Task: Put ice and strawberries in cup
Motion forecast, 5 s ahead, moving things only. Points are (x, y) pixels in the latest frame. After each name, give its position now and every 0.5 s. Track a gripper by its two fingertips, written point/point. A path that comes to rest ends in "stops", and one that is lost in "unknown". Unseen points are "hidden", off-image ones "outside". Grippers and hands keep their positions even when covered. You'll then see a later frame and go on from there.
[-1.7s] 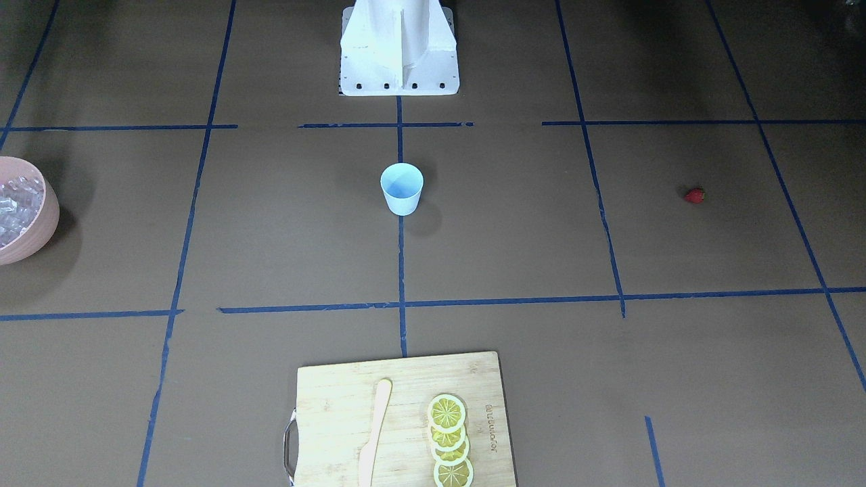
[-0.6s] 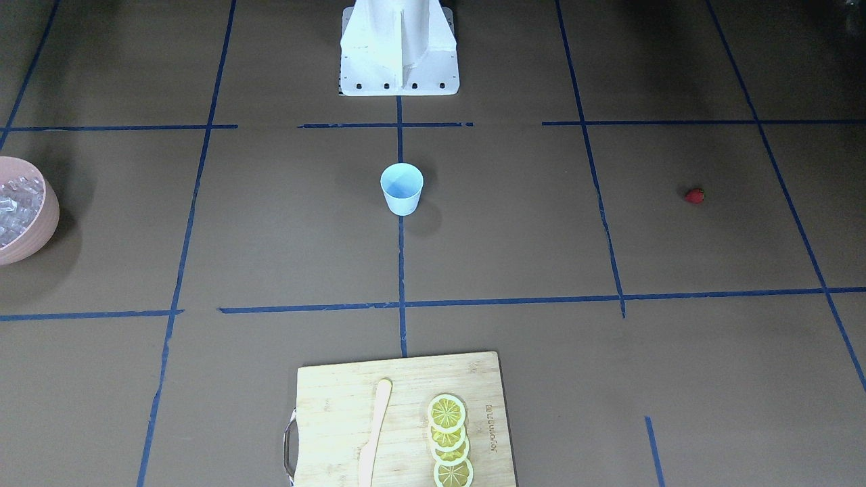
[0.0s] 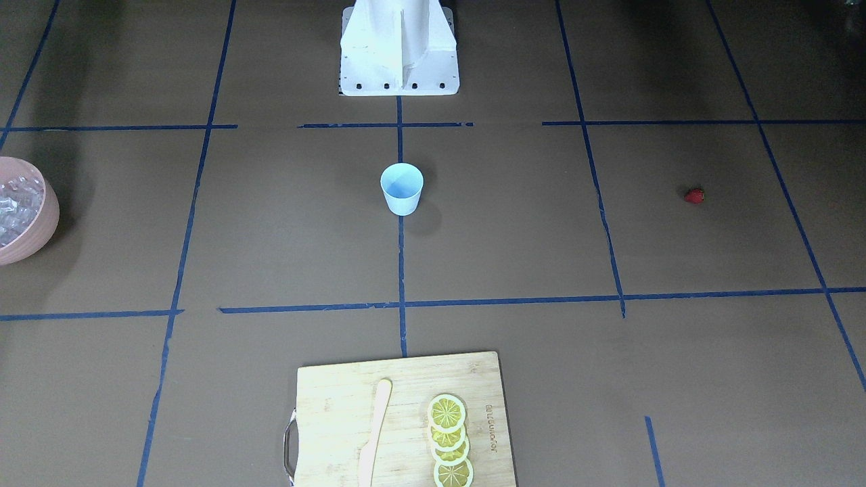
robot's right gripper: outside outside outside outside outside (0, 221)/outside outside outside outside outside (1, 200)/outside

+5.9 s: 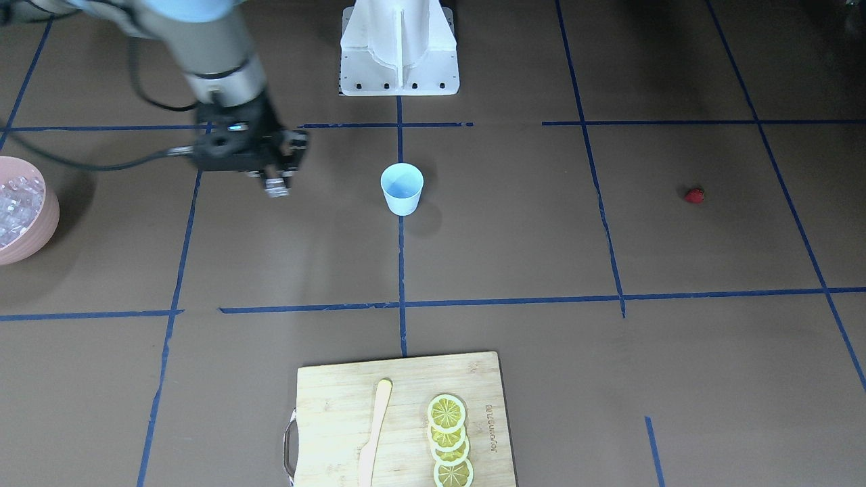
clear ice cube: (276, 188) (326, 182) (376, 175) (402, 172) hidden hidden hidden hidden hidden hidden hidden
robot's right gripper: (291, 183)/(275, 184) (408, 171)/(393, 170) (412, 170)/(398, 168) (418, 169)/(393, 167) (426, 170)/(376, 166) (357, 179)/(302, 182) (216, 192)/(157, 205) (70, 186)/(7, 206) outside outside (8, 190)/outside

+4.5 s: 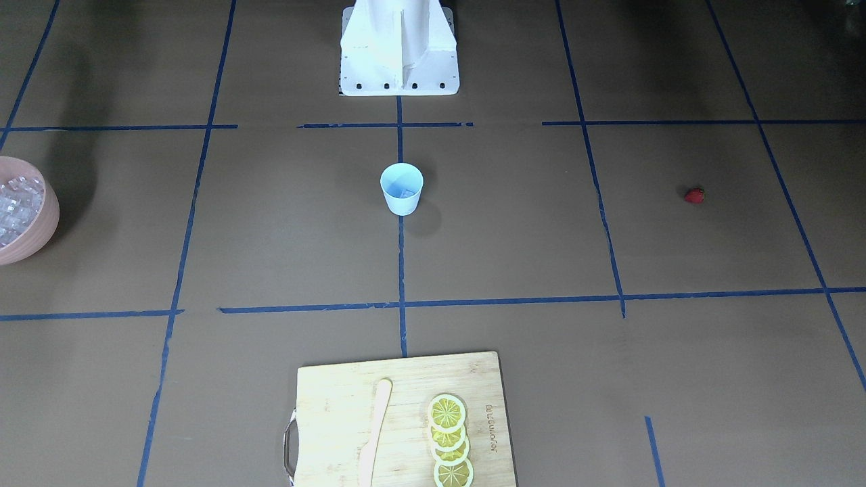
clear ice cube: hidden hidden hidden hidden hidden hidden hidden hidden hidden (228, 228) (304, 200)
robot's right gripper: outside (8, 190)/outside (18, 191)/outside (19, 192)/outside (23, 193)/outside (16, 202)/outside (12, 202)/outside outside (71, 243)/(50, 245) (271, 227)/(253, 228) (390, 175)/(372, 174)

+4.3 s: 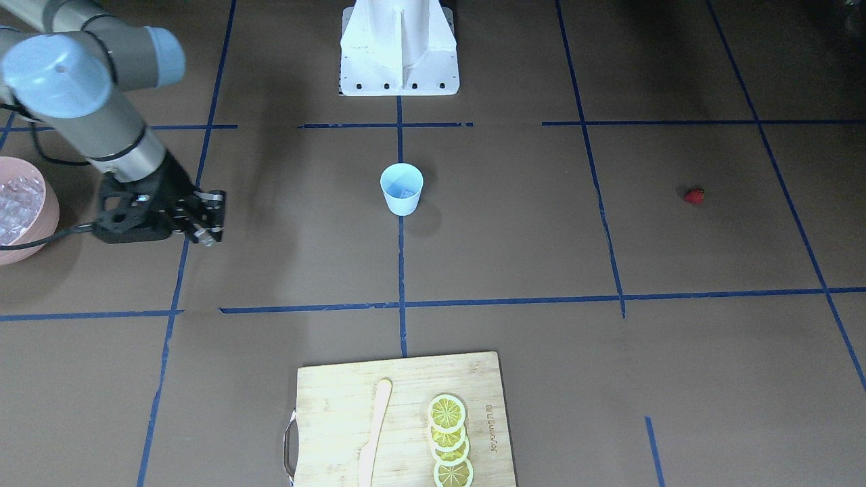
clear ice cube: (204, 237) (281, 209) (358, 181) (399, 172) (401, 183) (402, 192) stops
robot's right gripper: (213, 238)/(194, 240) (369, 190)/(351, 189) (407, 167)/(389, 166) (412, 170)/(385, 168) (423, 167)/(373, 165) (373, 179)/(320, 182) (227, 183)/(167, 195) (72, 179)/(9, 199) (34, 192)/outside (18, 184)/outside (13, 184)/outside

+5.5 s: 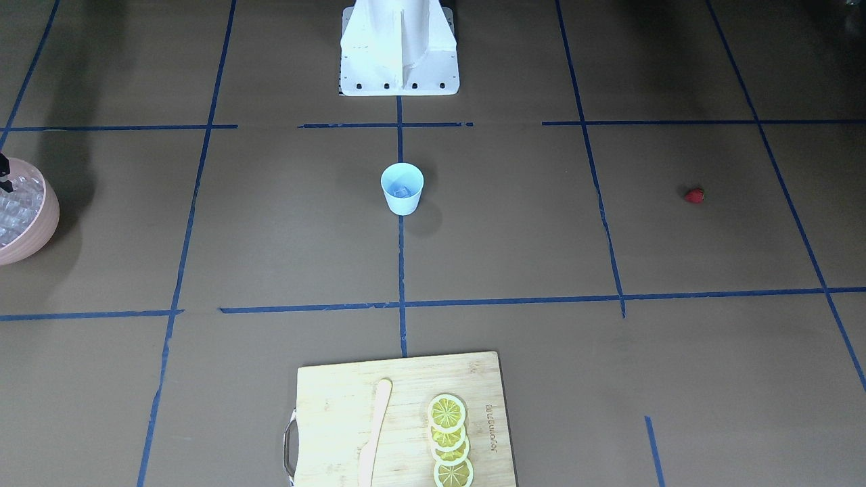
clear ice cube: hidden hidden hidden hidden hidden (291, 190) (338, 190) (385, 191) (399, 191) stops
robot's right gripper: (10, 189)/outside outside outside outside (130, 211)/(109, 214) (322, 186)/(304, 187) (410, 171)/(393, 171) (414, 170)/(395, 169) (429, 167)/(379, 165) (387, 189)/(331, 191) (234, 228)/(170, 237)

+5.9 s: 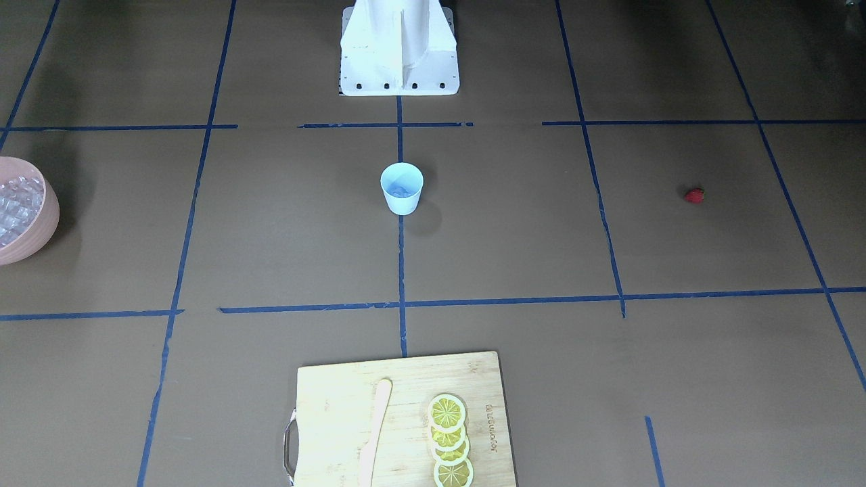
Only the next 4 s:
robot's left gripper: outside outside/(857, 144) (851, 177)/(798, 165) (782, 192)/(736, 183) (737, 194)/(693, 187) (730, 193)/(687, 188) (720, 198)/(678, 193) (713, 199)/(674, 194) (698, 201)/(682, 199)

